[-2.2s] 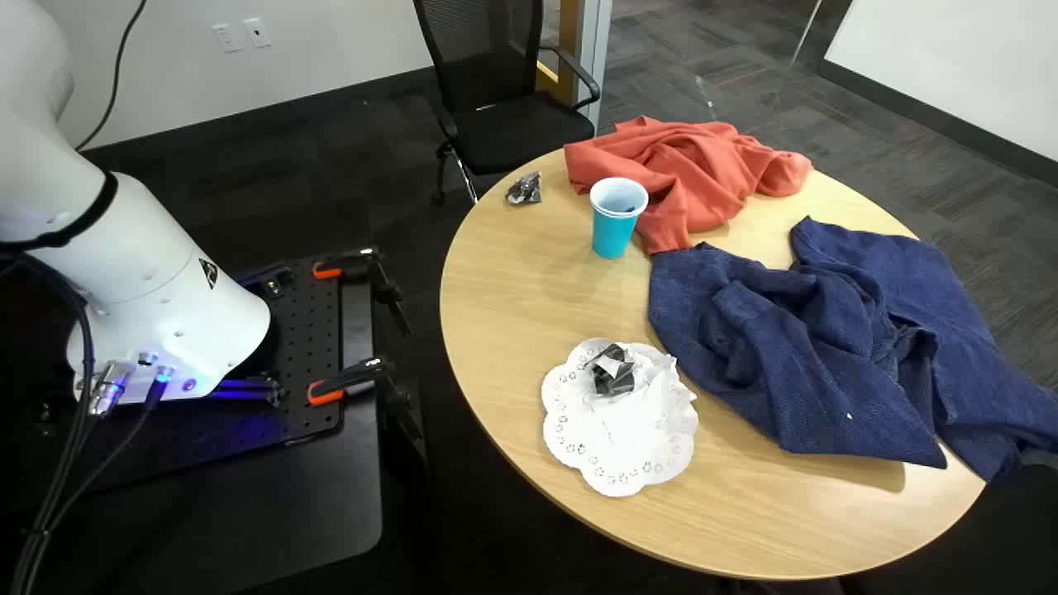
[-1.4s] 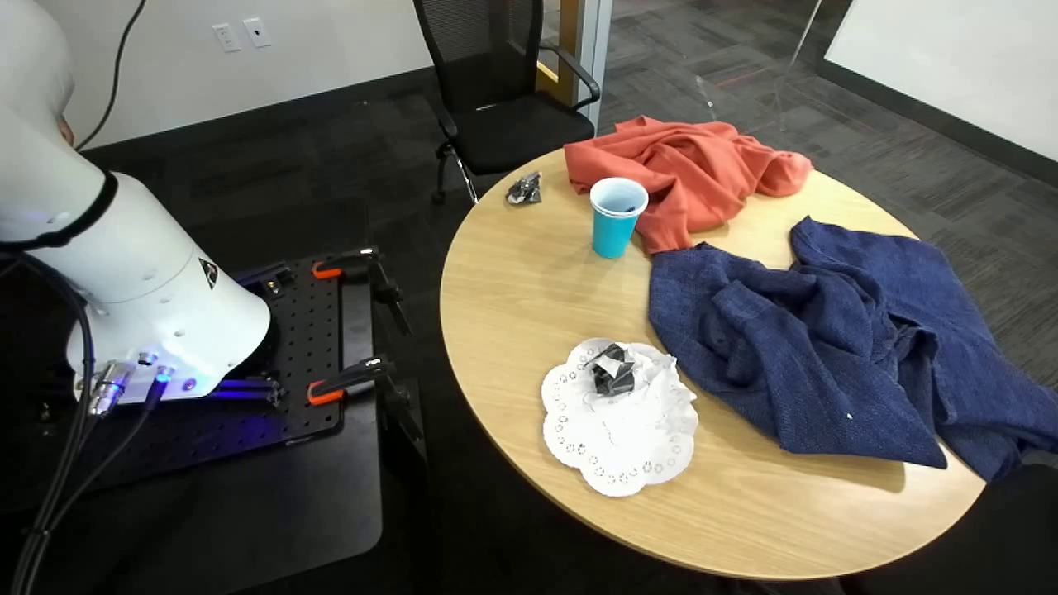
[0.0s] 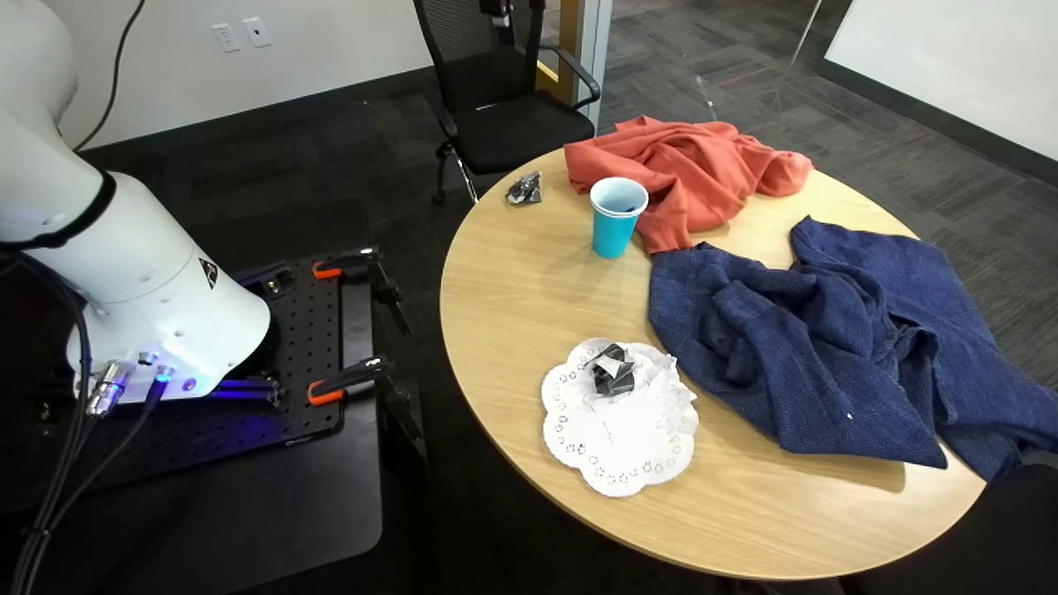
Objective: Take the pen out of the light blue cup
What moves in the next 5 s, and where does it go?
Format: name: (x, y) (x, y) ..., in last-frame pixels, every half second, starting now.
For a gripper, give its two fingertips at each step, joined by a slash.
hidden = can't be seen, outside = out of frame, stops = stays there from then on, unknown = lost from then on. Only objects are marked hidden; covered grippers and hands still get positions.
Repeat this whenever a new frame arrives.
gripper: (513, 42)/(538, 8) (536, 77)/(568, 49) (545, 82)/(576, 55) (556, 97)/(596, 73) (571, 134)/(614, 115) (584, 154)/(625, 138) (589, 167)/(629, 152) (602, 179)/(631, 167) (614, 193)/(637, 184) (620, 198)/(634, 192) (619, 204)/(632, 198)

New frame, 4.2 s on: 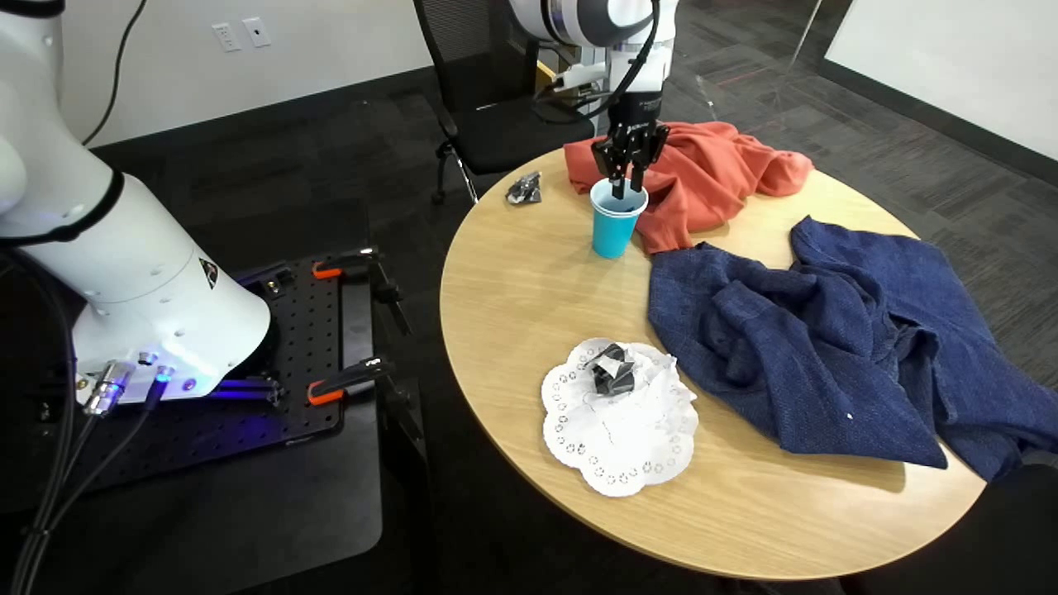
blue pen: (620, 226) hidden hidden hidden hidden (620, 207) (627, 182) (629, 154) (608, 156) (577, 178) (549, 210)
gripper: (618, 196)/(636, 188) (620, 200)/(634, 194) (617, 208)/(631, 202) (614, 216)/(628, 210) (620, 220)/(627, 217) (624, 210)/(628, 207) (633, 174)/(638, 171) (637, 143)/(643, 139) (613, 136)/(621, 132) (580, 171)/(586, 168) (552, 207)/(558, 205)

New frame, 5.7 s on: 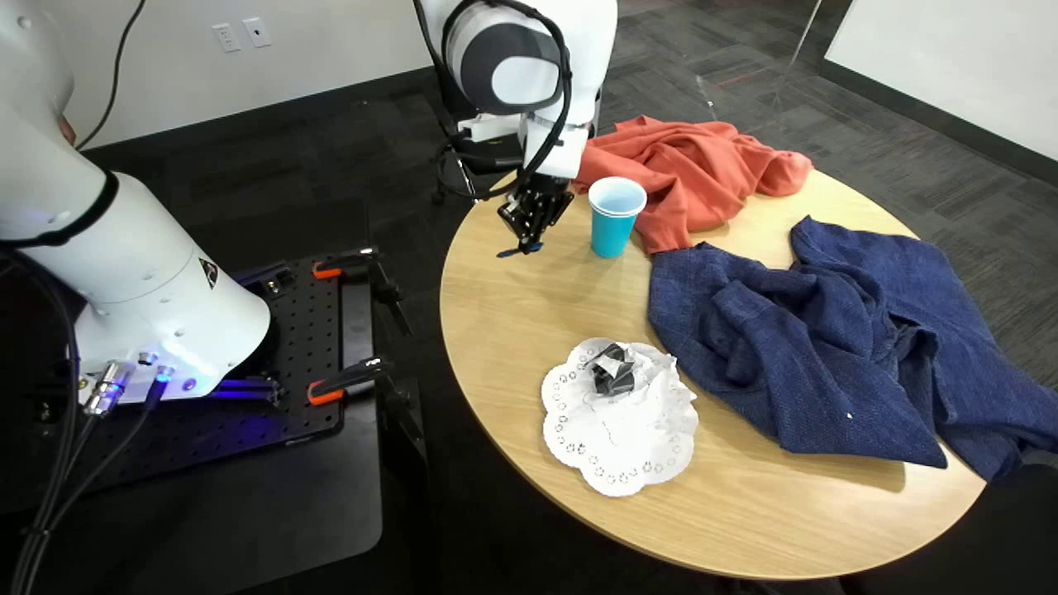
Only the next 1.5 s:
blue pen: (521, 250) (507, 268) (515, 271) (525, 273)
gripper: (526, 250)/(531, 247) (512, 268)/(518, 265) (508, 271)/(537, 258) (524, 262)/(564, 240)

